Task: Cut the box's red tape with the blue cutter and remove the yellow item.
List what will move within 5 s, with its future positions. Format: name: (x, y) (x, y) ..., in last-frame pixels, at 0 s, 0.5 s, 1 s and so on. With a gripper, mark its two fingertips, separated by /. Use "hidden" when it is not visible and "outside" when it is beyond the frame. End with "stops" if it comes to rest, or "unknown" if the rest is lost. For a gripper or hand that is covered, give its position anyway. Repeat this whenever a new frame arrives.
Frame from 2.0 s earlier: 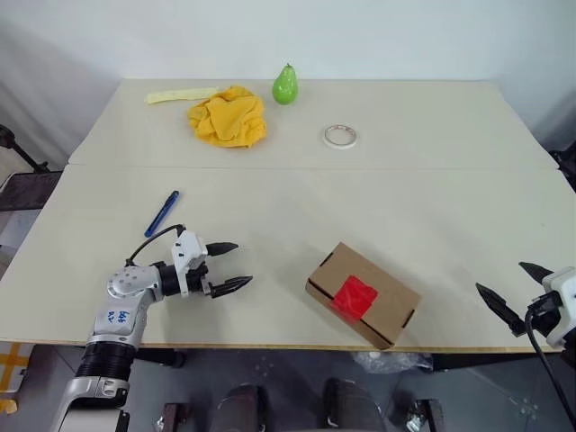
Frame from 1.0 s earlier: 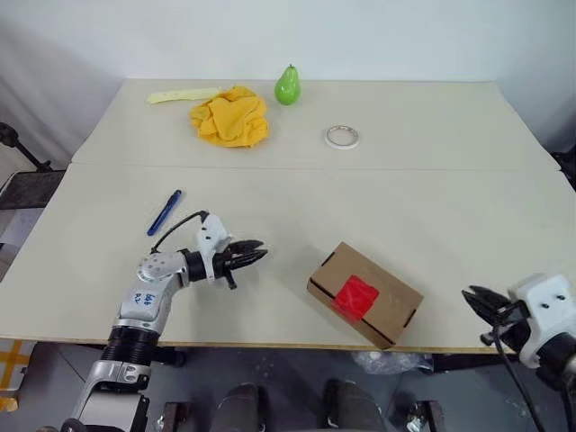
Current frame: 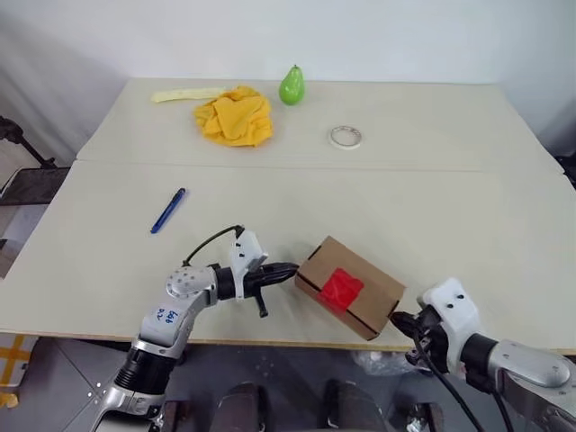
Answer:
cardboard box with red tape: (349, 287) (352, 266) (356, 268) (359, 270) (360, 271) (367, 271) (367, 270) (357, 274) (360, 277) stops
left gripper: (299, 266)/(299, 269) (303, 278)/(303, 281) (314, 275)/(314, 278) (325, 273)/(325, 275) (333, 272)/(333, 274) (325, 238)/(326, 241) (330, 219)/(330, 222) (325, 232)/(325, 235) (319, 227)/(319, 229) (272, 191)/(287, 208) (176, 187)/(185, 186)
right gripper: (392, 314)/(391, 317) (399, 268)/(398, 271) (394, 260)/(393, 263) (388, 252)/(387, 254) (387, 249)/(386, 252) (413, 291)/(412, 294) (410, 309)/(409, 312) (400, 296)/(400, 299) (434, 298)/(433, 300) (483, 224)/(452, 245) (427, 191)/(400, 225)

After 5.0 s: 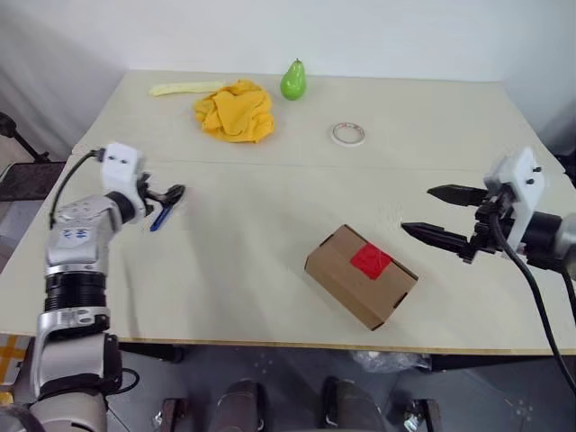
cardboard box with red tape: (361, 277) (361, 277) (357, 276) (355, 275) (352, 274) (348, 274) (347, 274) stops
blue cutter: (167, 209) (167, 209) (165, 211) (163, 212) (163, 215) (203, 253) (221, 266) (225, 267) (225, 269) (237, 251) (256, 220)
left gripper: (176, 187)/(185, 186) (167, 212)/(181, 212) (168, 215)/(175, 218) (159, 222)/(162, 224) (157, 228)/(158, 231) (190, 264)/(191, 267) (205, 271)/(206, 276) (211, 271)/(212, 275) (212, 272)/(212, 277) (223, 254)/(224, 259) (241, 223)/(244, 228)
right gripper: (427, 191)/(400, 225) (413, 194)/(390, 228) (413, 194)/(390, 228) (409, 192)/(386, 226) (406, 186)/(382, 221) (327, 190)/(310, 230) (268, 236)/(264, 251) (250, 254)/(249, 264) (242, 259)/(240, 270) (257, 238)/(250, 250) (293, 198)/(277, 213)

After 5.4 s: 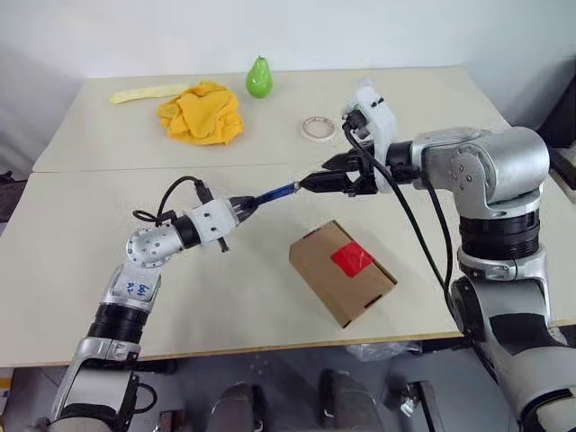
cardboard box with red tape: (343, 274) (343, 274) (343, 274) (342, 274) (344, 274) (348, 274) (351, 275) (356, 275) (358, 275) stops
blue cutter: (272, 195) (277, 188) (278, 185) (291, 167) (333, 154) (373, 182) (388, 213) (392, 230) (394, 228) (394, 241) (400, 251)
left gripper: (256, 198)/(259, 203) (263, 189)/(267, 197) (265, 186)/(268, 194) (239, 191)/(253, 213) (259, 215)/(278, 244) (306, 245)/(313, 258) (330, 255)/(330, 258) (337, 257)/(337, 259) (341, 257)/(341, 259) stops
right gripper: (321, 166)/(299, 184) (296, 175)/(286, 184) (289, 178)/(285, 183) (306, 160)/(305, 164) (353, 150)/(352, 154) (393, 180)/(392, 185) (405, 213)/(404, 217) (408, 230)/(407, 235) (410, 228)/(409, 232) (409, 241)/(409, 246) (416, 251)/(415, 256)

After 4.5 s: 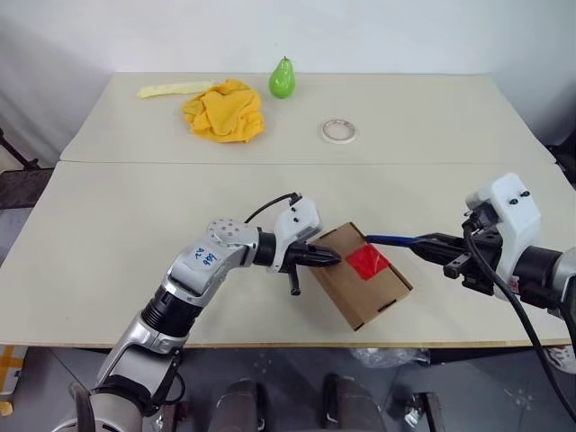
cardboard box with red tape: (358, 275) (359, 280) (358, 279) (356, 278) (360, 280) (361, 282) (359, 281) (361, 283) (362, 283) (365, 284) (366, 284)
blue cutter: (394, 241) (400, 251) (397, 247) (393, 249) (402, 257) (406, 263) (404, 265) (413, 279) (412, 295) (419, 264) (416, 259)
left gripper: (341, 257)/(341, 260) (344, 258)/(344, 261) (347, 257)/(347, 260) (347, 258)/(347, 261) (350, 260)/(350, 263) (350, 261)/(350, 263) (349, 260)/(349, 262) (351, 261)/(351, 264) stops
right gripper: (409, 241)/(409, 246) (416, 251)/(415, 256) (411, 247)/(410, 251) (407, 249)/(406, 254) (417, 260)/(415, 264) (422, 267)/(420, 271) (419, 272)/(417, 277) (435, 294)/(432, 300) (442, 313)/(439, 319) (443, 282)/(440, 287) (437, 277)/(435, 282)

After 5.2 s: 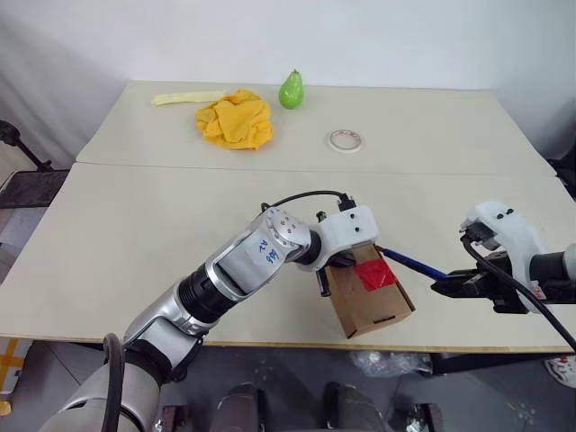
cardboard box with red tape: (366, 284) (366, 284) (367, 285) (368, 285) (369, 286) (372, 287) (371, 286) (370, 285) (369, 283) (361, 273) (356, 266)
blue cutter: (411, 264) (414, 266) (414, 271) (416, 274) (420, 276) (429, 285) (437, 302) (448, 292) (466, 240) (456, 241) hidden
left gripper: (356, 261)/(356, 264) (356, 260)/(356, 263) (357, 260)/(357, 263) (359, 259)/(359, 262) (362, 259)/(362, 262) (364, 259)/(364, 262) (364, 258)/(364, 261) (365, 256)/(365, 259) (365, 254)/(365, 257) (354, 233)/(354, 236) (326, 238)/(326, 241)
right gripper: (433, 283)/(430, 287) (435, 285)/(432, 290) (435, 289)/(432, 293) (440, 291)/(437, 296) (445, 292)/(442, 297) (456, 303)/(454, 309) (463, 320)/(460, 326) (472, 311)/(469, 316) (484, 260)/(482, 265) (459, 262)/(457, 266) (433, 262)/(431, 266)

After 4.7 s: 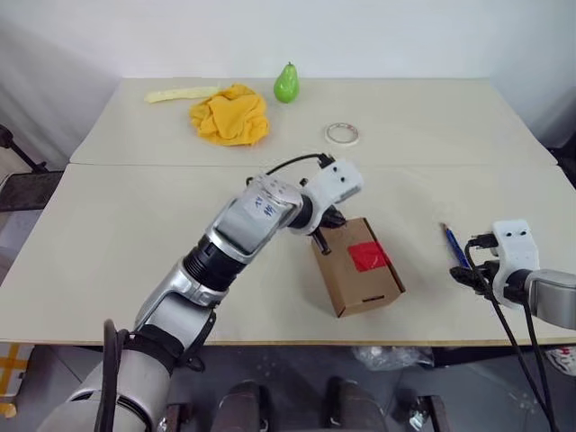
blue cutter: (455, 247) hidden (448, 241) (445, 240) (444, 239) (444, 239) hidden hidden hidden (445, 239) (445, 239)
left gripper: (346, 220)/(346, 223) (313, 249)/(312, 252) (314, 265)/(313, 267) (318, 261)/(317, 264) (314, 256)/(313, 259) (314, 252)/(313, 255) (330, 253)/(330, 255) (343, 252)/(343, 255) (341, 250)/(341, 253) stops
right gripper: (452, 268)/(450, 272) (420, 259)/(418, 262) (394, 255)/(393, 258) (379, 253)/(378, 257) (373, 252)/(372, 256) (387, 246)/(378, 254) (399, 237)/(375, 254) (411, 233)/(374, 259) (418, 254)/(385, 282) (418, 264)/(389, 296) (419, 268)/(389, 301)

